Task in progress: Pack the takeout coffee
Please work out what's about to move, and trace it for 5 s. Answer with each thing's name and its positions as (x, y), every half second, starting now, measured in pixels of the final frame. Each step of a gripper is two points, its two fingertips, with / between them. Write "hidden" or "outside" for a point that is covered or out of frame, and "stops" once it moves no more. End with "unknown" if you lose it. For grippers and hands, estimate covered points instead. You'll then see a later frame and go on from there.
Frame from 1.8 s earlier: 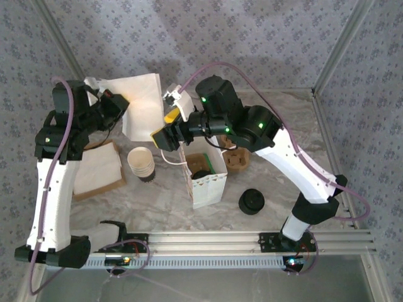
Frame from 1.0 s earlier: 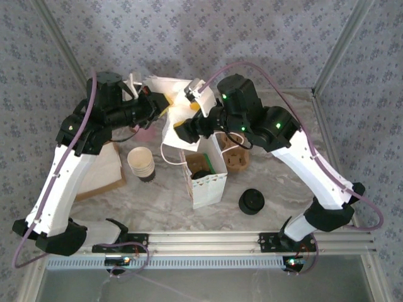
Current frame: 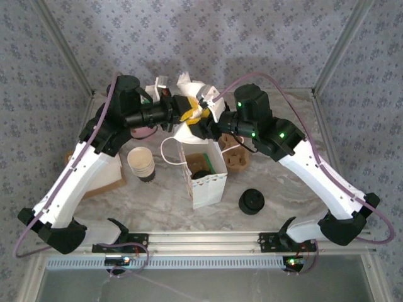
white paper napkin: (193, 111) (198, 113) (196, 121) (198, 136) (199, 145) (198, 148) (196, 150) (196, 152) stops
robot's left gripper: (197, 107)/(197, 107) (198, 110)/(201, 98) (162, 115)/(175, 98) (140, 131)/(158, 117) (137, 135)/(155, 121) (137, 135)/(156, 122) (140, 135)/(158, 122) (140, 135)/(159, 122) (141, 137)/(160, 124) stops
robot's right gripper: (187, 123)/(193, 113) (192, 122)/(193, 121) (193, 129)/(194, 128) (194, 143)/(195, 142) (195, 151)/(195, 151) (192, 157)/(193, 156) (191, 160)/(197, 153) (192, 148)/(200, 142) (193, 147)/(195, 146) (192, 146)/(200, 143) (184, 140)/(197, 138)

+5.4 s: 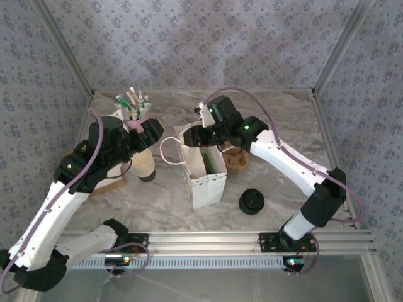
white paper napkin: (193, 155) (190, 157) (186, 164) (188, 162) stops
robot's left gripper: (140, 139)/(159, 126) (139, 139)/(158, 126) (140, 140)/(158, 126) (140, 141)/(158, 128) (140, 141)/(159, 128) (148, 144)/(168, 137) (134, 153)/(156, 146) (99, 170)/(124, 159) (82, 178)/(101, 160) (93, 168)/(111, 155) (105, 153)/(125, 145)
robot's right gripper: (184, 140)/(192, 140) (189, 145)/(190, 145) (189, 152)/(191, 152) (186, 150)/(196, 147) (184, 143)/(199, 139) (193, 140)/(213, 132) (231, 134)/(253, 130) (262, 144)/(288, 144) (279, 140)/(303, 145) (278, 142)/(301, 149) (276, 139)/(297, 145)

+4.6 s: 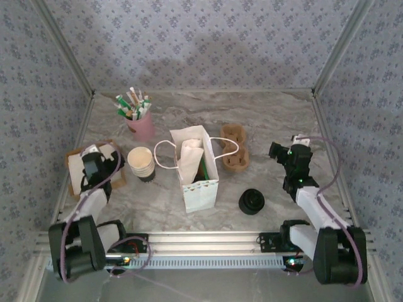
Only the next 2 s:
robot's left gripper: (96, 166)/(115, 154) (106, 149)/(126, 142) (111, 145)/(132, 141) stops
robot's right gripper: (277, 143)/(300, 150) (275, 137)/(297, 142) (275, 144)/(297, 148) (269, 145)/(291, 146) (269, 144)/(290, 145)

